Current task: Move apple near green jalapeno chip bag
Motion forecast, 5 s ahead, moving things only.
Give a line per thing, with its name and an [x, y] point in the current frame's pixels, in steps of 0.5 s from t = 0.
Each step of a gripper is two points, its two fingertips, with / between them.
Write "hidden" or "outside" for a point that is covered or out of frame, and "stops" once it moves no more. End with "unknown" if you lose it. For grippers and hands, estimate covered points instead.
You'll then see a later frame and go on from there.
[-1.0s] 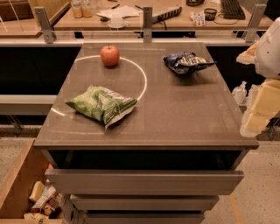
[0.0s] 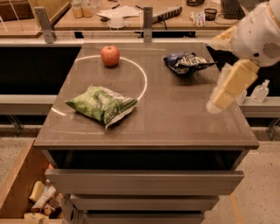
robot gripper: [212, 109]/[209, 43] [177, 93]/[190, 33] [162, 86]/[184, 29] [151, 80]/[180, 28] [148, 77]/[180, 32] [136, 73]/[165, 37] [124, 73]/[149, 40] [117, 72]/[140, 42] [109, 72]/[131, 45] [106, 70]/[123, 47] [103, 67]/[116, 49]

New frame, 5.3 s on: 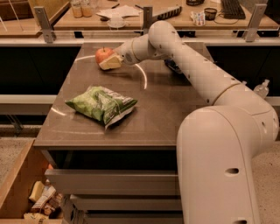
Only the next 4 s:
red apple: [105, 57] [112, 57] [120, 64] [127, 75] [129, 81] [129, 82] [129, 83] stops
robot gripper: [101, 66]/[111, 51] [110, 66]/[118, 50] [118, 74]/[125, 57] [126, 85]/[132, 67] [127, 91]/[134, 72] [126, 92]/[135, 74] [133, 91]/[149, 66] [145, 89]/[170, 54] [162, 79]/[199, 36]

